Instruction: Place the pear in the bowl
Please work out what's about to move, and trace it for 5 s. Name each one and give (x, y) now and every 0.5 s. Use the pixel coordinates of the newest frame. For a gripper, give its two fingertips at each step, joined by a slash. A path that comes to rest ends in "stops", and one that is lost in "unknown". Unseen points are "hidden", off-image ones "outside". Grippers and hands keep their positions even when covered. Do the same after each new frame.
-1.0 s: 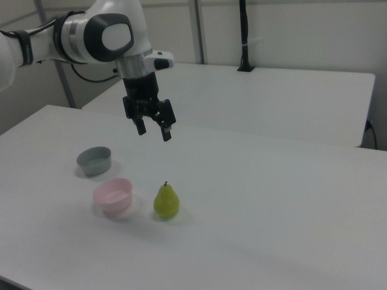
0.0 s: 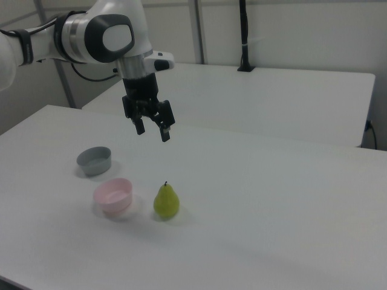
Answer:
green pear: (166, 202) (166, 202) (166, 202) (166, 202) (166, 202) (166, 201) (166, 201) (167, 170) (147, 158) (125, 149) (113, 151)
gripper: (166, 140)/(143, 134) (174, 142)/(149, 136) (178, 160)/(153, 154) (180, 185)/(154, 179) (177, 198)/(151, 193) (176, 203)/(153, 199) (175, 204)/(157, 201) (176, 174)/(158, 172) (175, 152)/(156, 150) (137, 146)/(119, 146) (116, 154)/(98, 155)

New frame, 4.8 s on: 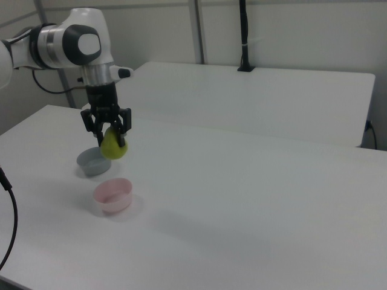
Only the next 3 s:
green pear: (113, 144) (112, 159) (111, 174) (111, 186) (110, 188) stops
gripper: (123, 146)/(105, 146) (115, 166)/(97, 166) (117, 181)/(99, 181) (121, 187)/(101, 187) (124, 178)/(99, 179) (132, 141)/(107, 141) (154, 136)/(130, 132)

